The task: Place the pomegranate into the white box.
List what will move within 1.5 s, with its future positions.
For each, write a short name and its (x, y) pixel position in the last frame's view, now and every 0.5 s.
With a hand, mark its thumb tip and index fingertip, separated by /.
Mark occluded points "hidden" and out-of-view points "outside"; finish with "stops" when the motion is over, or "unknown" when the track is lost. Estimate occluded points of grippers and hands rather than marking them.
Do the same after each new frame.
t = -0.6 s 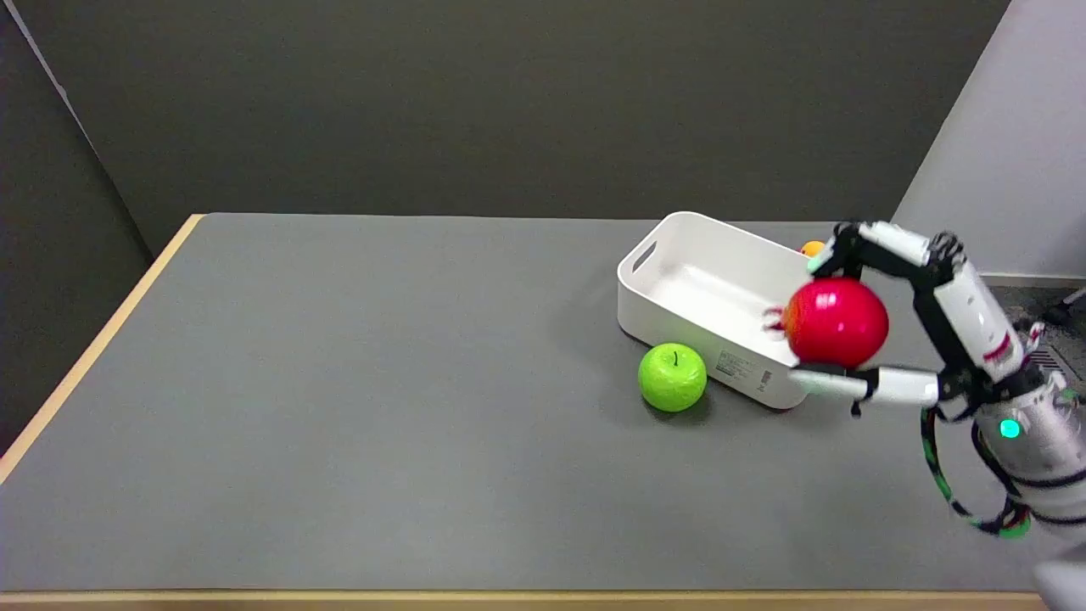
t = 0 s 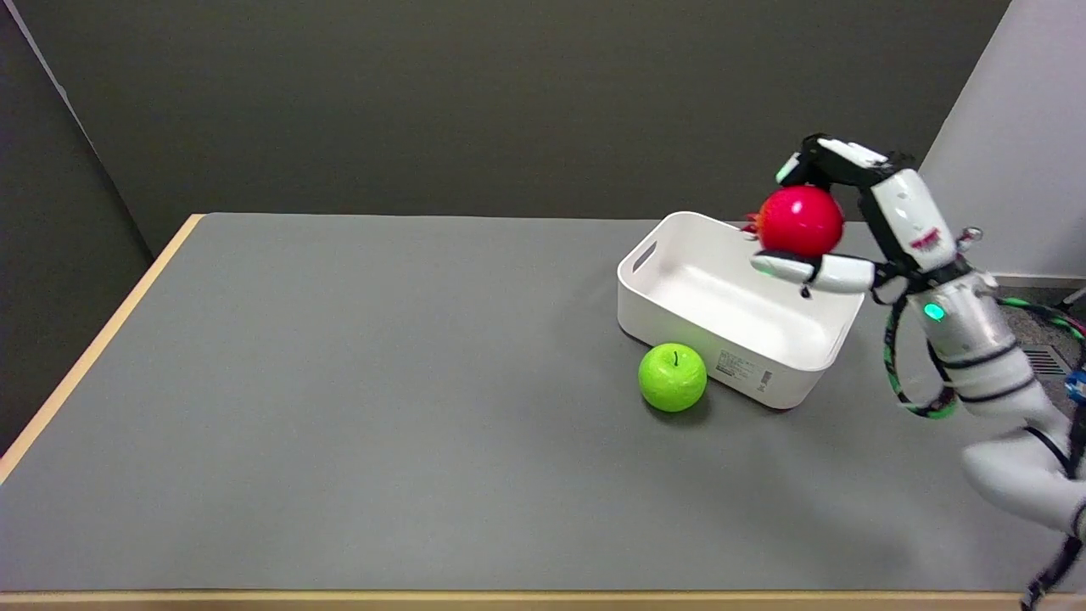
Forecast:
red pomegranate: (799, 224) (759, 240) (750, 282) (779, 309)
white robot hand: (755, 261)/(781, 178) (720, 266)/(744, 205) (751, 252)/(761, 177) (784, 218)/(804, 122)

